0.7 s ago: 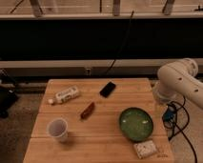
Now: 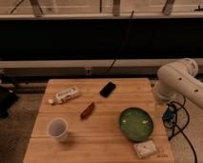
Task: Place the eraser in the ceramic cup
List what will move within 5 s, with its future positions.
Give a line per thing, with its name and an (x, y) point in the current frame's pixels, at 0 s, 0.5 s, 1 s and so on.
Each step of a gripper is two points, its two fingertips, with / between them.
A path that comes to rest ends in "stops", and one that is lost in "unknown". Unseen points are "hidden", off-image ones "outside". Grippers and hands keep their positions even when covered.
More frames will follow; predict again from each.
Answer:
robot's right gripper: (157, 118)/(151, 94) (157, 118)/(151, 94) (156, 116)/(150, 93) (150, 107)/(144, 86) (144, 103)/(139, 82) (138, 99)/(132, 80) (133, 97)/(126, 79) (127, 97)/(120, 79) (124, 97)/(116, 80) (121, 97)/(112, 82) (120, 98)/(110, 83)

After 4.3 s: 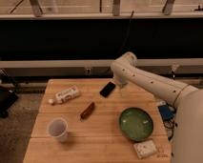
robot's right gripper: (123, 97)/(114, 81) (121, 98)/(111, 83) (119, 98)/(108, 84) (117, 98)/(105, 86) (116, 98)/(103, 87) (115, 99)/(102, 88) (115, 99)/(102, 88) (116, 100)/(103, 89) stops

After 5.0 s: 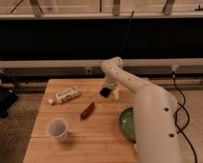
black eraser: (108, 90) (107, 90) (106, 90) (105, 91) (104, 91) (103, 91) (103, 91) (102, 92) (101, 92) (100, 92) (99, 92)
robot's right gripper: (116, 101)/(103, 90) (116, 101)/(103, 91) (116, 101)/(103, 92) (115, 101)/(104, 92) (114, 100)/(104, 92) (111, 97)/(107, 95) (109, 95)/(107, 94) (108, 95)/(106, 94) (105, 94)/(104, 93) (102, 95)/(100, 94) (98, 98)/(96, 97)

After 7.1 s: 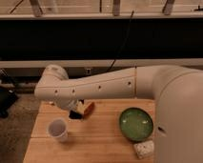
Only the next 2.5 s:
black eraser: (77, 109) (71, 112) (64, 114) (59, 117) (59, 120) (57, 121)
robot's right gripper: (77, 113)/(75, 113) (67, 120)/(64, 120) (59, 122)/(56, 122) (60, 124)/(57, 124) (59, 127)/(56, 127) (56, 128)/(53, 128)

